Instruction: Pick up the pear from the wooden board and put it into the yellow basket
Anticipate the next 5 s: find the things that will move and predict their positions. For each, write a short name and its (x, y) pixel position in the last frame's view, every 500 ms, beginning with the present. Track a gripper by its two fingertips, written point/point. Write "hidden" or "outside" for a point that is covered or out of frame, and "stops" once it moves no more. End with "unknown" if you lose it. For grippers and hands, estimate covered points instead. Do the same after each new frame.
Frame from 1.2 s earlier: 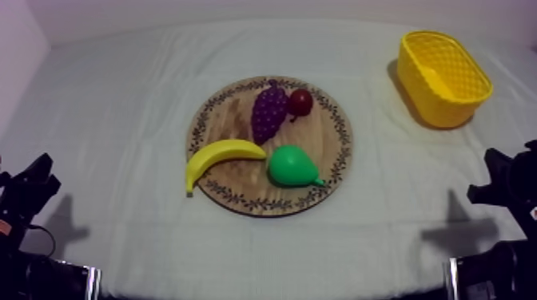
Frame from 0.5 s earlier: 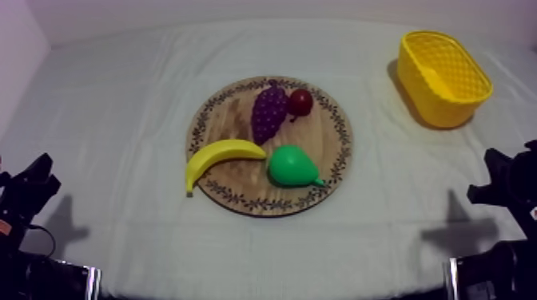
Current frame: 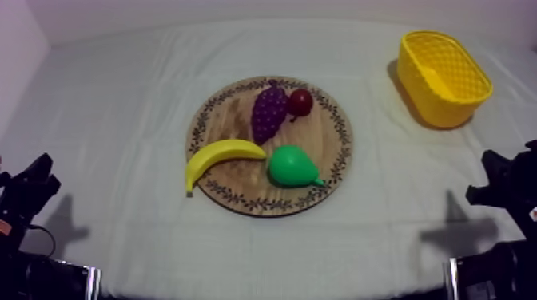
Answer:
green toy pear: (293, 167) (293, 167) (293, 167) (293, 167) (293, 167) (293, 167) (293, 167) (293, 167) (296, 164) (339, 104) (396, 22)
robot's right gripper: (488, 154)/(488, 154) (495, 110)/(496, 110) (469, 31)/(469, 31) (405, 37)/(405, 37) (356, 87)/(356, 87) (325, 117)/(341, 88) (302, 142)/(327, 98) (288, 165)/(310, 121) (283, 172)/(302, 135) (305, 128)/(324, 100) (381, 29)/(410, 15)

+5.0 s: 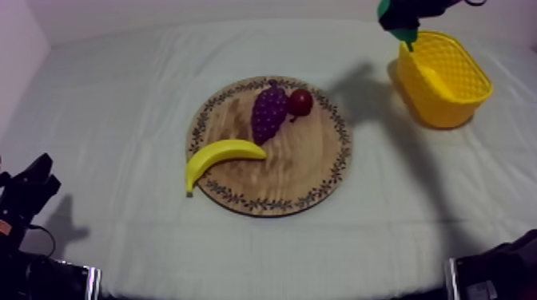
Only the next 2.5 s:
green toy pear: (399, 17) (447, 27) (430, 75) (428, 71) (438, 80) (449, 89)
robot's right gripper: (385, 26)/(414, 14) (428, 31)/(457, 30) (432, 51)/(466, 51) (471, 40)/(495, 41) (479, 99)/(483, 98) (473, 167)/(474, 167)

